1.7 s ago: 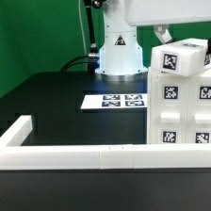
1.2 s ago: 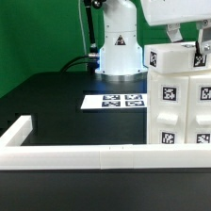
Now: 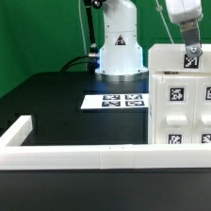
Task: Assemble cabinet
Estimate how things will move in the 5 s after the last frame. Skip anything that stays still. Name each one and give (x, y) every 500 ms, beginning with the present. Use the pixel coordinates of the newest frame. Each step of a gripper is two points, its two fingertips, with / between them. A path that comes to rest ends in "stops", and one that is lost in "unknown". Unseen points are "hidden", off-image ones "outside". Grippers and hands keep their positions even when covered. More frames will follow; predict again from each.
gripper: (196, 54)/(196, 56) (193, 40)/outside (186, 42)/outside (184, 40)/outside (186, 41)/outside (191, 44)/outside (192, 49)/(202, 44) (189, 57)/(199, 50) (184, 57)/(201, 51) (173, 58)/(208, 51) (172, 57)/(209, 52)

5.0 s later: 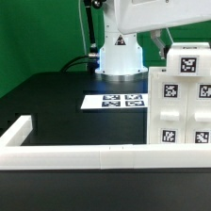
gripper: (172, 57)/(209, 52) (178, 59)/(206, 55) (186, 58)/(197, 56) (195, 57)/(193, 55) (193, 50)/(202, 46) (191, 44)/outside (183, 39)/outside (179, 42)/outside (188, 43)/outside (189, 51)/(204, 43) (186, 64)/(198, 55)

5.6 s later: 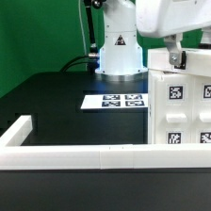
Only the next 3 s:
gripper: (182, 63)/(202, 56) (173, 64)/(208, 56) (172, 62)/(209, 57) (175, 62)/(207, 59) (184, 61)/(200, 61) (188, 61)/(198, 62) (191, 46)/(203, 44)

